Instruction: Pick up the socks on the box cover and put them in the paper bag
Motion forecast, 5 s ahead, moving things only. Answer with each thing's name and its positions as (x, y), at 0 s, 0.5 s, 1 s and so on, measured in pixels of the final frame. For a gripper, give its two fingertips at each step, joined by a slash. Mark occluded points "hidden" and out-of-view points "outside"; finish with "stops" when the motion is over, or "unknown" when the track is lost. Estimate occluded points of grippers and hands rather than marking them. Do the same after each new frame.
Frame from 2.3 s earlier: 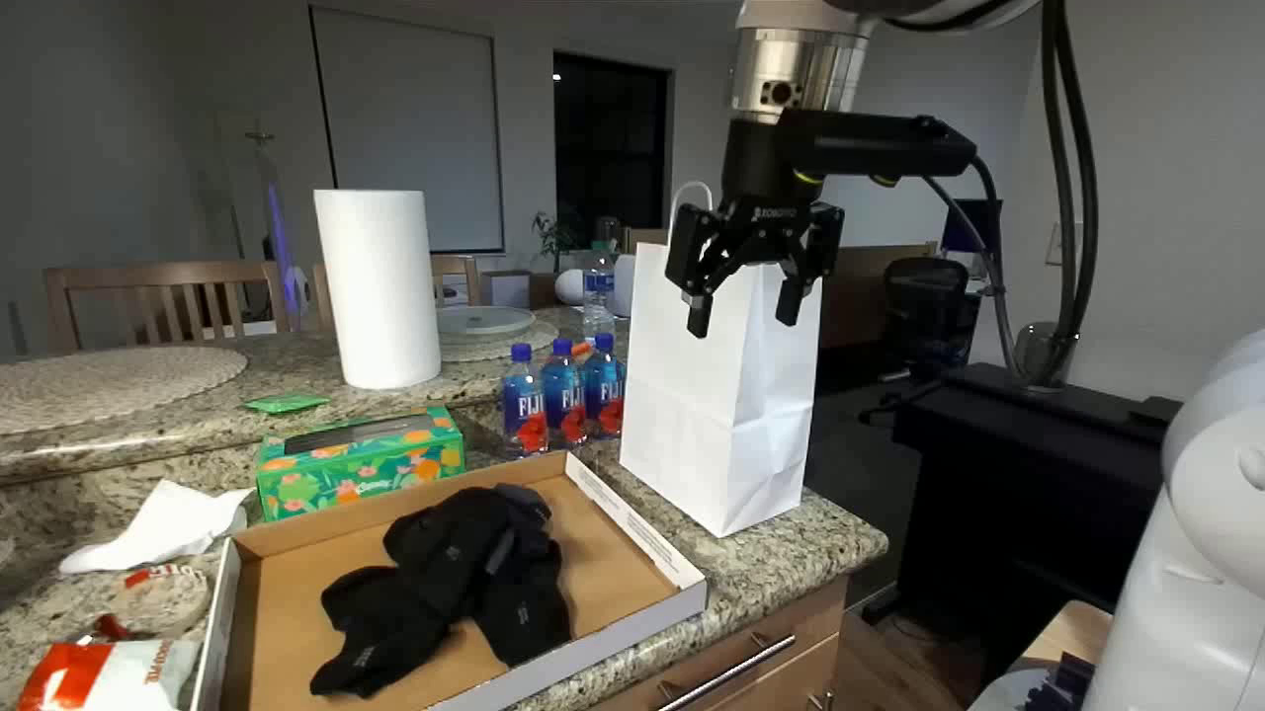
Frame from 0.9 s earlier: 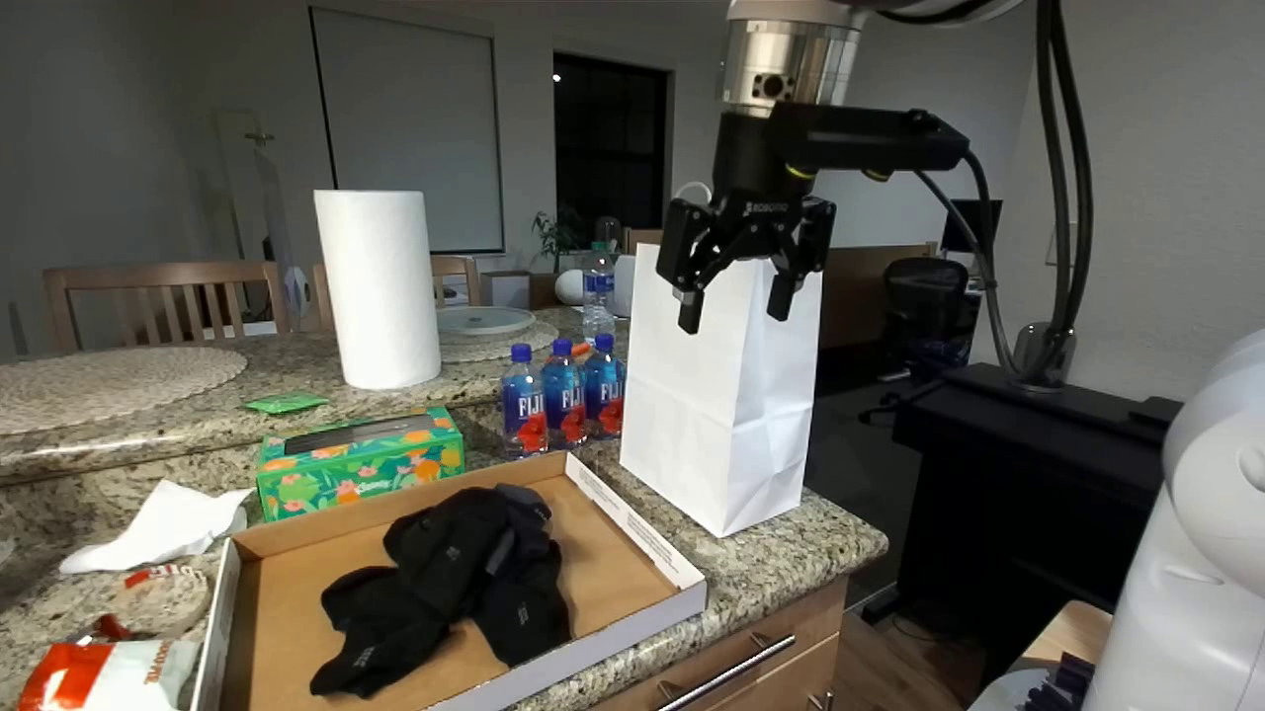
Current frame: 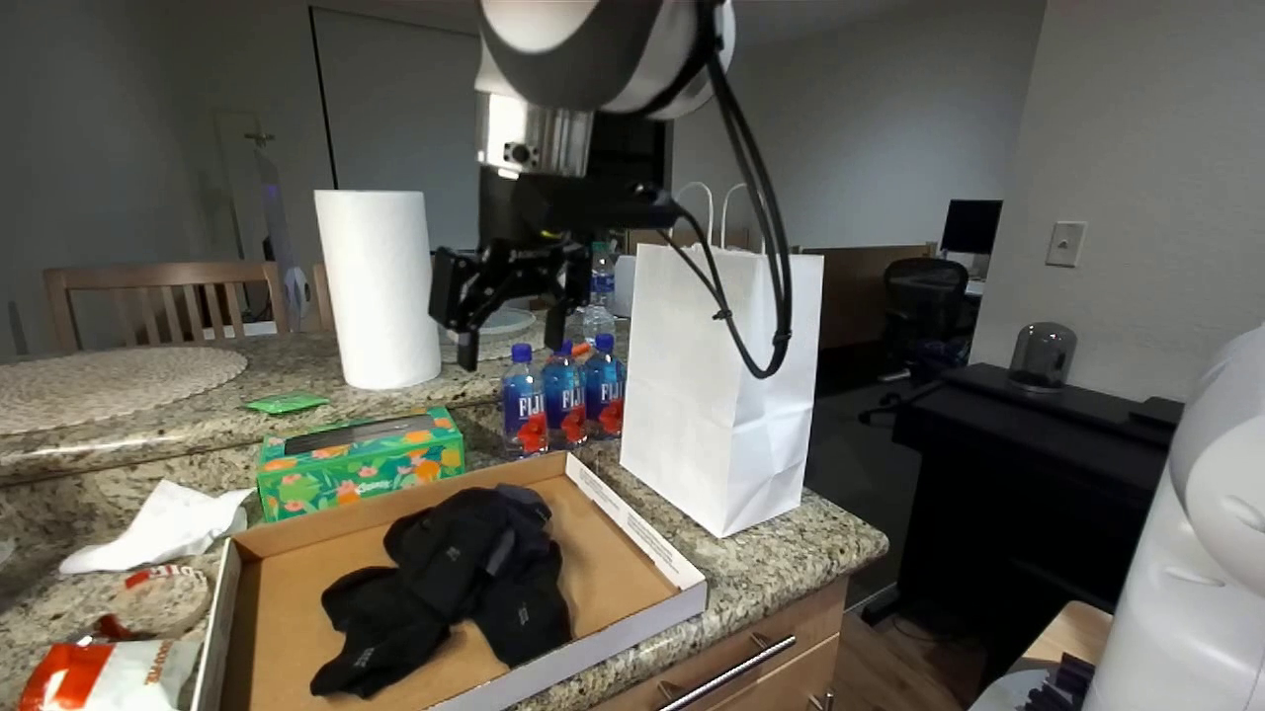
bundle of black socks: (470, 555) (470, 555) (470, 555) (475, 557) (477, 559) (475, 556) (460, 503) (456, 355) (531, 146) (588, 101) (642, 80)
folded black sock: (518, 614) (518, 614) (518, 614) (524, 614) (528, 614) (532, 616) (526, 591) stops
gripper: (552, 347)/(474, 365) (541, 413)/(464, 432) (509, 511)/(425, 528) (519, 541)/(440, 554) (495, 551)/(448, 560) (486, 551)/(466, 555) (466, 498)/(444, 503) (463, 336)/(438, 338) (528, 130)/(505, 127) (628, 23)/(609, 18) (668, 33)/(652, 28)

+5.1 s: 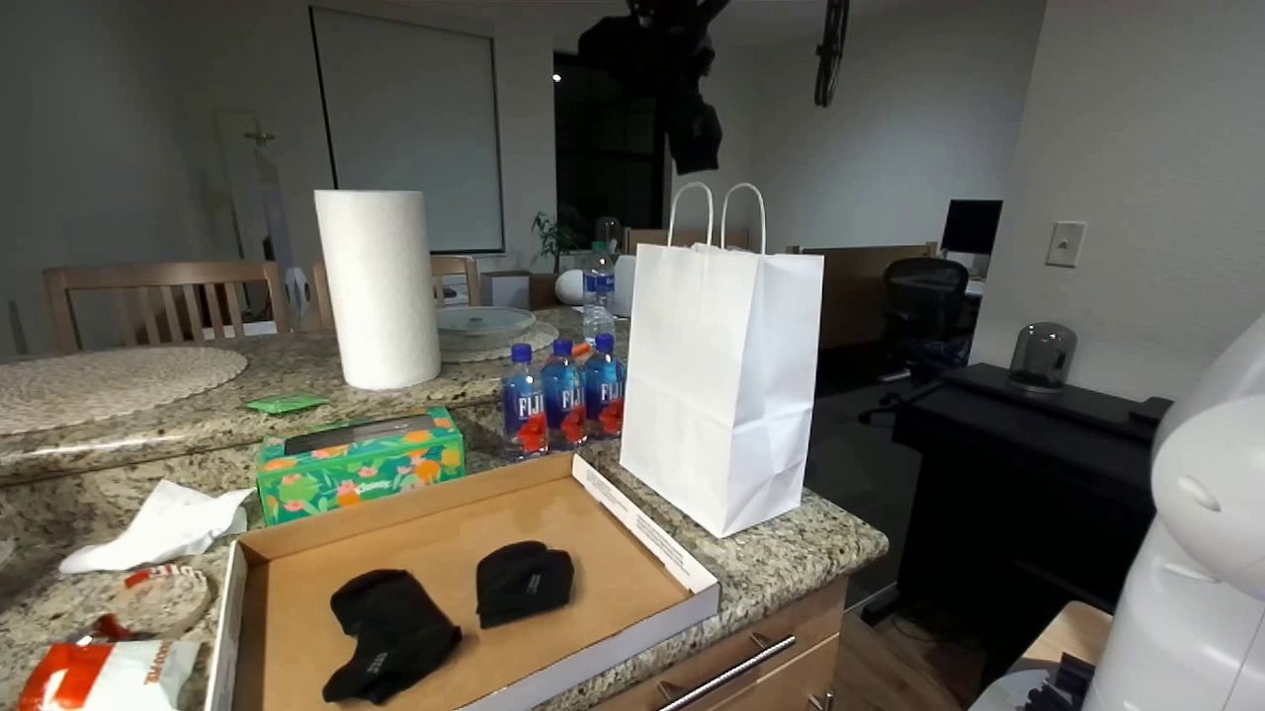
bundle of black socks: (656, 75) (684, 151) (678, 170) (682, 194) (701, 218) (716, 228) stops
gripper: (666, 56)/(650, 52) (682, 142)/(668, 137) (682, 163)/(668, 157) (682, 184)/(668, 179) (712, 207)/(698, 204) (716, 208)/(701, 209) (724, 210)/(706, 213) (734, 203)/(685, 212) (742, 180)/(677, 190) (743, 143)/(677, 146) (720, 117)/(659, 96)

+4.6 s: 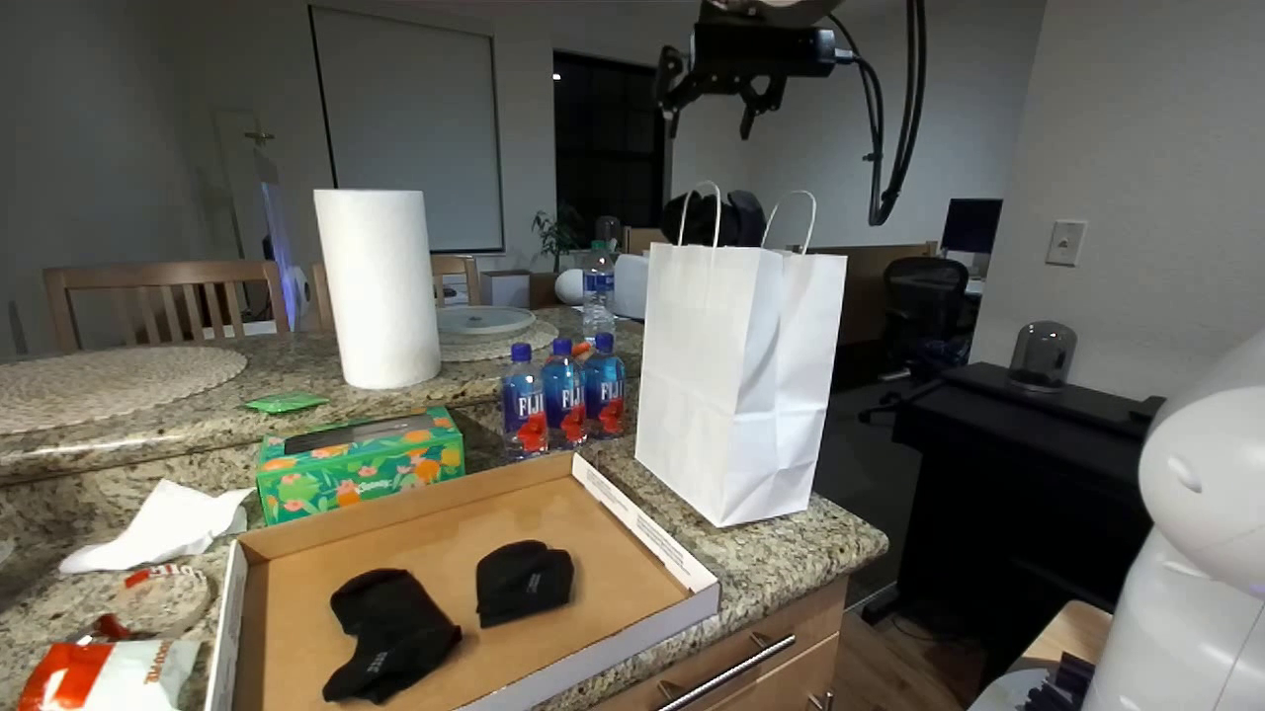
gripper: (740, 136)/(674, 135) (715, 118)/(655, 94) (708, 160)/(652, 136) (703, 198)/(649, 178) (699, 216)/(646, 197) (701, 203)/(644, 181) (717, 222)/(659, 200) (706, 182)/(648, 158) (654, 99)/(592, 70) (553, 97)/(478, 72) (518, 233)/(440, 235)

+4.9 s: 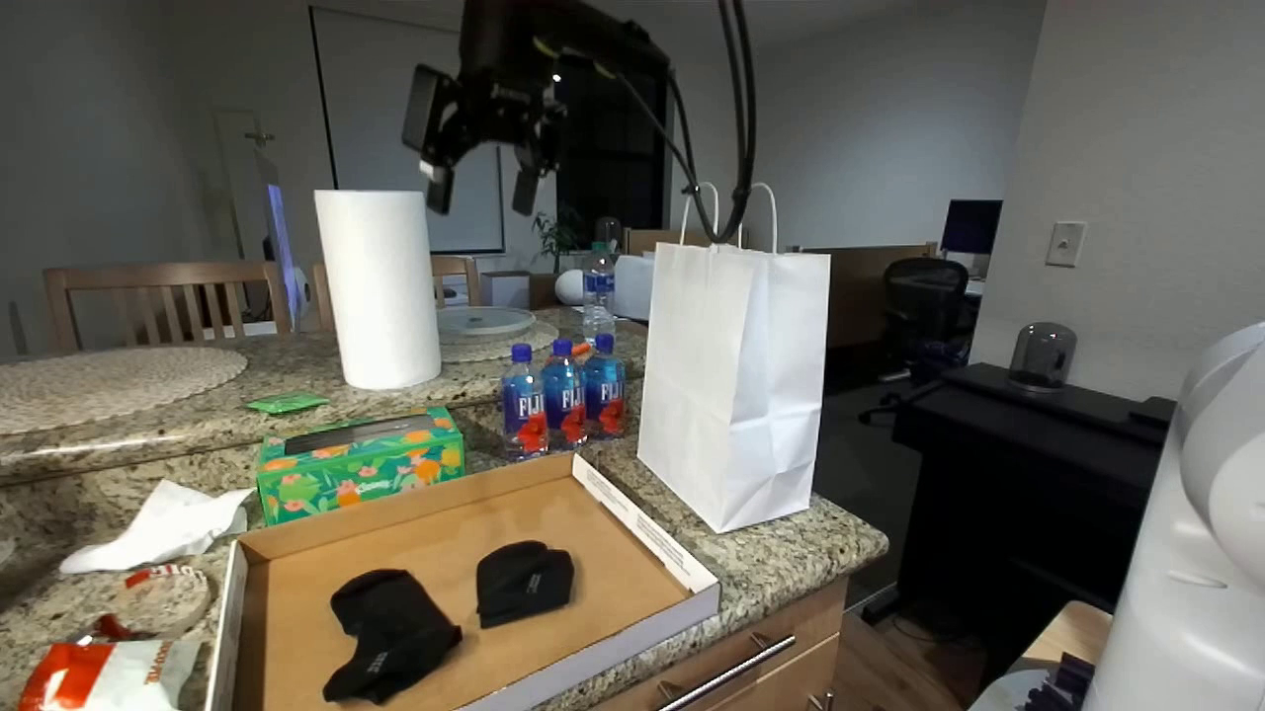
folded black sock: (524, 583) (524, 583) (524, 583) (524, 583) (524, 583) (523, 582) (521, 580) (512, 544) (514, 440) (543, 290) (571, 141)
black ankle sock: (393, 634) (393, 634) (393, 634) (393, 634) (393, 634) (389, 634) (375, 634) stops
gripper: (519, 212)/(442, 211) (520, 353)/(433, 359) (537, 444)/(450, 450) (561, 482)/(479, 494) (574, 531)/(494, 542) (574, 567)/(497, 578) (552, 568)/(513, 573) (536, 542)/(529, 544) (504, 424)/(496, 425) (497, 245)/(489, 245) (564, 105)/(557, 104)

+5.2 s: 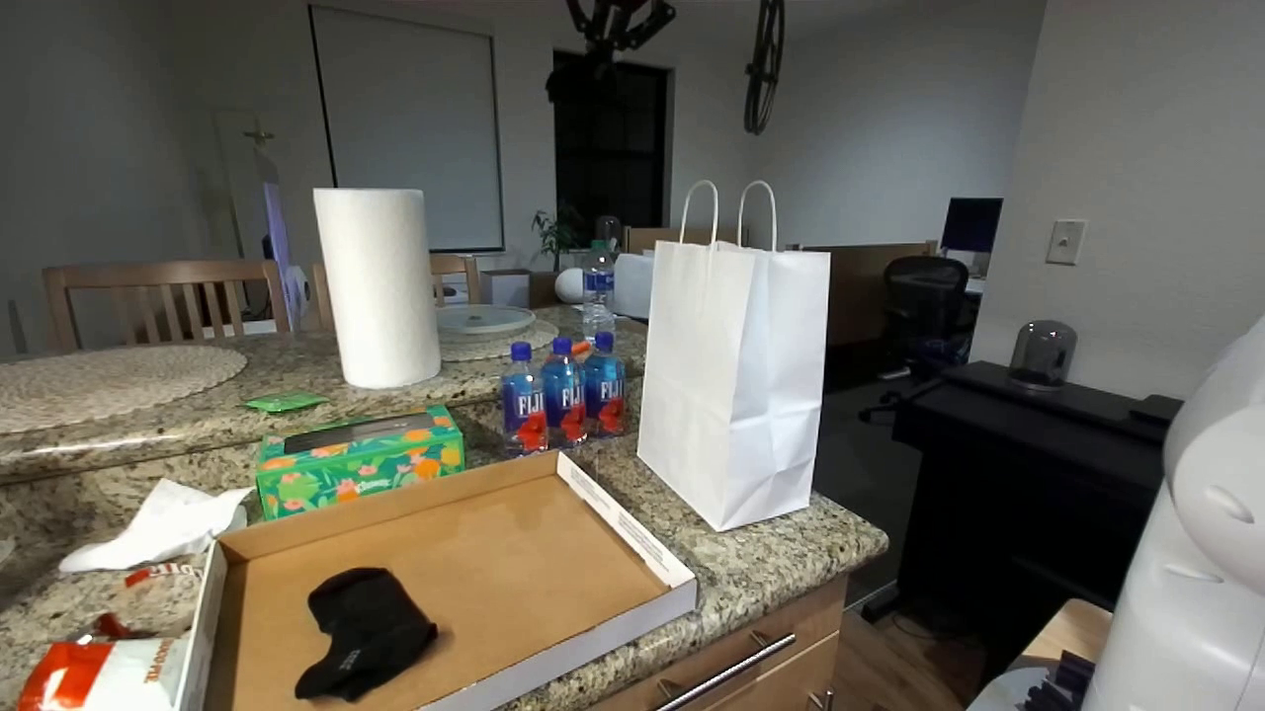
folded black sock: (583, 81) (651, 97) (691, 131) (725, 169) hidden hidden hidden hidden hidden hidden hidden
gripper: (600, 83)/(593, 81) (664, 92)/(658, 90) (709, 127)/(703, 125) (739, 167)/(733, 165) (735, 202)/(725, 200) (742, 180)/(701, 172) (687, 111)/(620, 95) (556, 175)/(476, 163) (480, 340)/(392, 354) (429, 466)/(333, 499) (414, 540)/(316, 589)

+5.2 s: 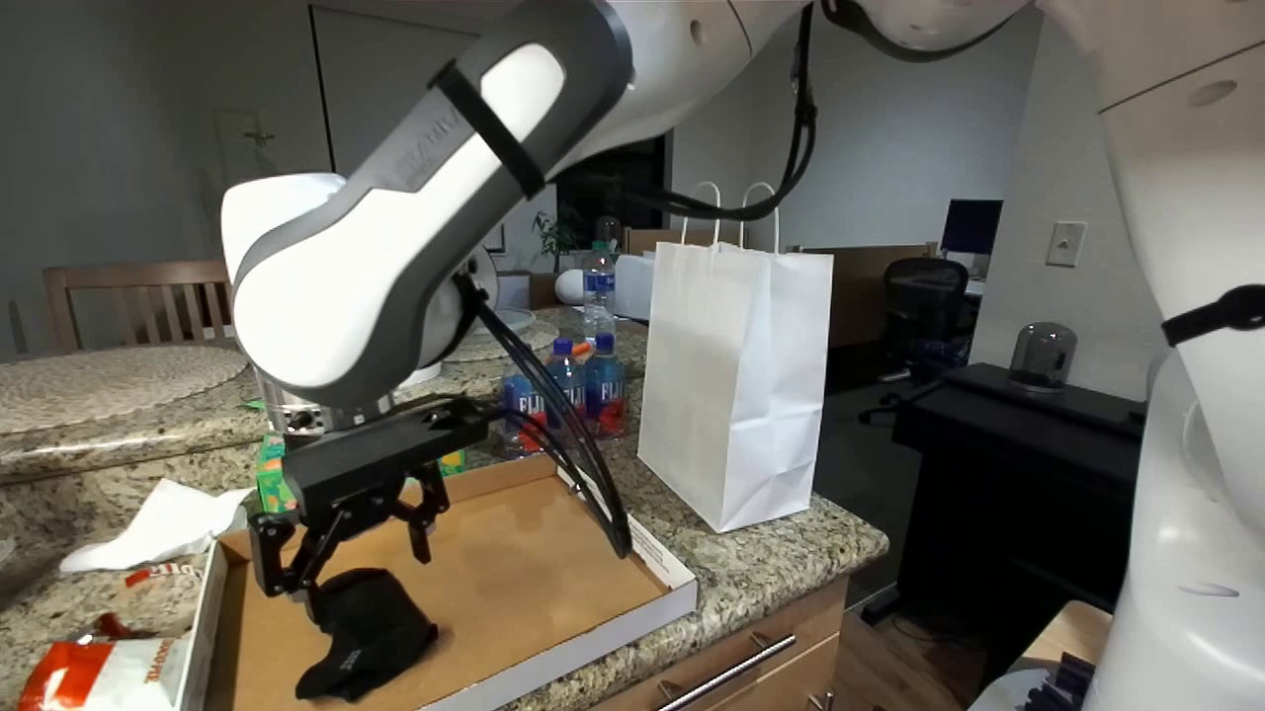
black ankle sock: (368, 634) (368, 638) (368, 642) (369, 644) (386, 611) (402, 542) (432, 398) (510, 247) (584, 122) (653, 96) (712, 115)
gripper: (420, 561)/(324, 615) (422, 593)/(326, 650) (427, 618)/(344, 673) (395, 637)/(357, 662) (402, 630)/(396, 634) (415, 538)/(408, 542) (447, 382)/(440, 384) (523, 214)/(518, 214) (603, 109)/(597, 109) (670, 83)/(665, 82) (743, 113)/(737, 112)

